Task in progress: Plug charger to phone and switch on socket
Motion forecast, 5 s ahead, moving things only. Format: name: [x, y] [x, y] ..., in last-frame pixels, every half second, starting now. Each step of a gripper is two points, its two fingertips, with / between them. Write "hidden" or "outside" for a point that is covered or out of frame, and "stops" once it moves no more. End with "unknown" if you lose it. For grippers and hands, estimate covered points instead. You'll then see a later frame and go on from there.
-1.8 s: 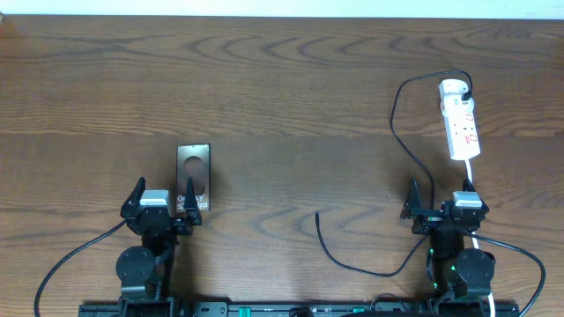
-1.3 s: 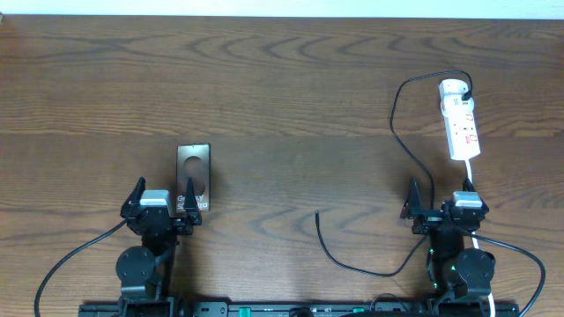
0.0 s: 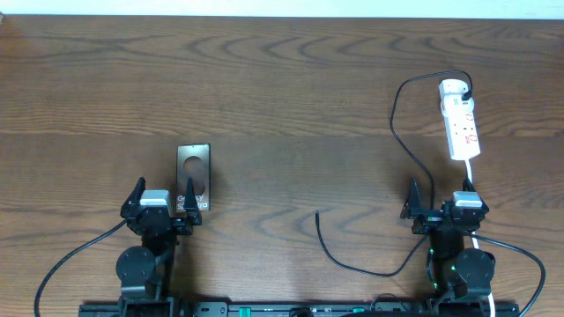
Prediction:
robot's left gripper: [147, 181]/[190, 183] [147, 181]/[190, 183] [147, 181]/[190, 182] [149, 181]/[191, 183] [137, 158]/[184, 161] [138, 129]/[183, 130] [154, 140]/[194, 140] [164, 155]/[201, 154] [163, 150]/[205, 149] [164, 150]/[205, 150] [169, 168]/[208, 167]

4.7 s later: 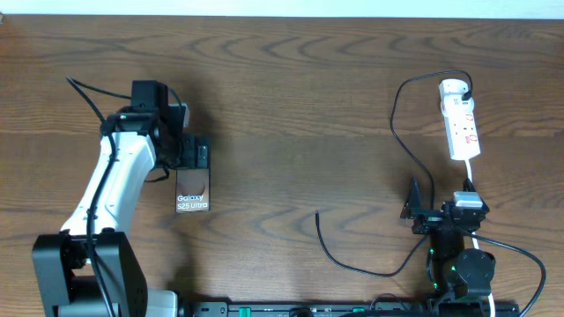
robot's left gripper: [166, 159]/[206, 158] [169, 165]/[208, 164] [175, 161]/[214, 161] [176, 167]/[215, 167] [177, 168]/[216, 169] [179, 172]/[217, 173] [179, 173]/[217, 174] stops

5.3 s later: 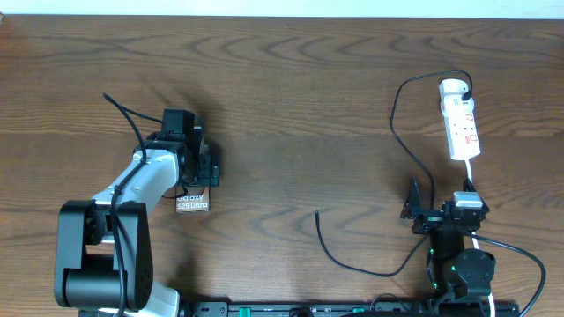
Galaxy smartphone: [193, 178] [193, 178] [193, 178] [193, 178] [193, 178] [193, 178] [193, 178] [195, 166] [198, 151] [215, 133] [237, 115]
robot's left gripper: [179, 175]/[213, 176] [180, 176]/[212, 176] [181, 176]/[210, 176] [182, 176]/[210, 176] [182, 176]/[210, 176] [182, 176]/[210, 176] [182, 176]/[210, 176] [180, 170]/[209, 170] [180, 148]/[210, 147] [207, 135]/[232, 128] [234, 120]/[241, 96]

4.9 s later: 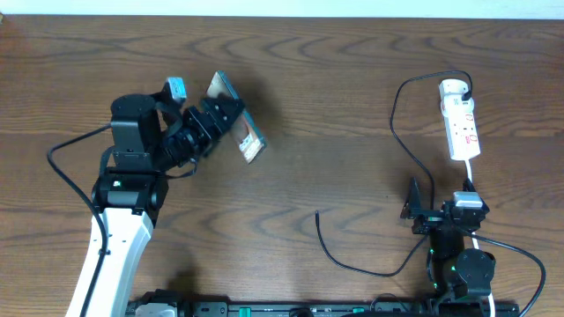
Galaxy smartphone: [236, 117] [238, 108] [234, 100] [231, 110] [229, 120] [229, 130] [228, 138] [227, 139] [226, 139] [224, 139] [220, 138]
robot's left gripper: [230, 120]/[242, 101] [244, 124]/[233, 90] [238, 112]/[223, 78] [236, 116]/[223, 82] [224, 124]/[232, 99] [219, 140]/[241, 131] [217, 139]/[240, 133] [216, 139]/[239, 133] [216, 139]/[239, 133] [216, 144]/[235, 127] [216, 148]/[222, 119]
robot's right gripper: [413, 179]/[462, 181] [413, 179]/[462, 181] [413, 179]/[462, 181] [413, 179]/[462, 181] [413, 179]/[462, 181] [413, 179]/[462, 181] [414, 177]/[463, 179] [414, 170]/[465, 168] [375, 100]/[414, 88] [330, 83]/[332, 74] [290, 97]/[296, 93]

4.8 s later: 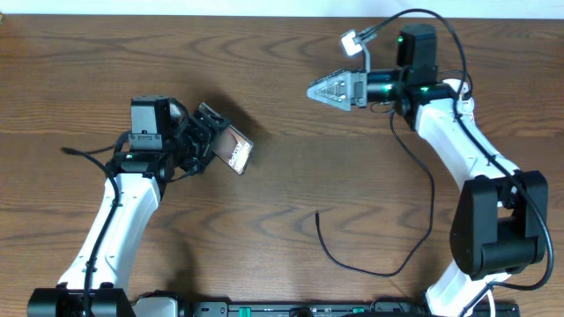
robot's left gripper: [215, 147]/[227, 121] [218, 149]/[217, 118] [220, 149]/[214, 118] [220, 149]/[214, 118] [223, 151]/[218, 120] [227, 152]/[223, 121] stops
robot's right gripper: [307, 92]/[309, 88] [272, 105]/[282, 98] [247, 119]/[264, 112] [230, 133]/[250, 124] [229, 133]/[244, 127] [227, 139]/[241, 134] [225, 143]/[236, 138] [226, 141]/[235, 138] [229, 140]/[234, 138] stops

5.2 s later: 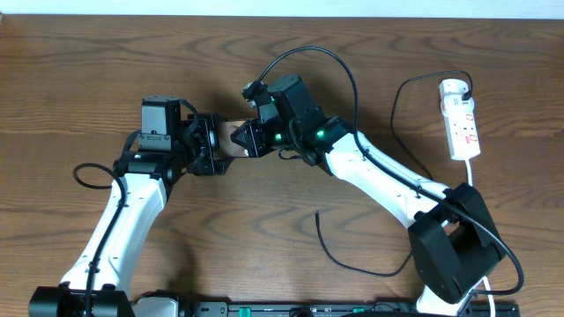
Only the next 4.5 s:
Galaxy smartphone: [227, 139] [227, 140] [231, 138] [239, 131] [267, 114] [266, 90] [254, 84] [241, 82] [234, 82] [229, 83]
robot's left gripper: [232, 155]/[227, 119] [234, 155]/[229, 116] [235, 156]/[231, 116] [238, 154]/[235, 114] [242, 139]/[243, 100] [239, 118]/[242, 83] [229, 93]/[231, 61] [224, 87]/[226, 55] [221, 86]/[223, 54] [217, 78]/[218, 60]
robot's right gripper: [233, 138]/[234, 137] [232, 139]/[233, 139] [235, 136]/[236, 136] [244, 129]/[244, 128] [271, 111]/[271, 111] [274, 85]/[275, 86] [267, 75]/[267, 75] [248, 75]/[248, 76] [237, 83]/[237, 84] [234, 84]/[234, 85]

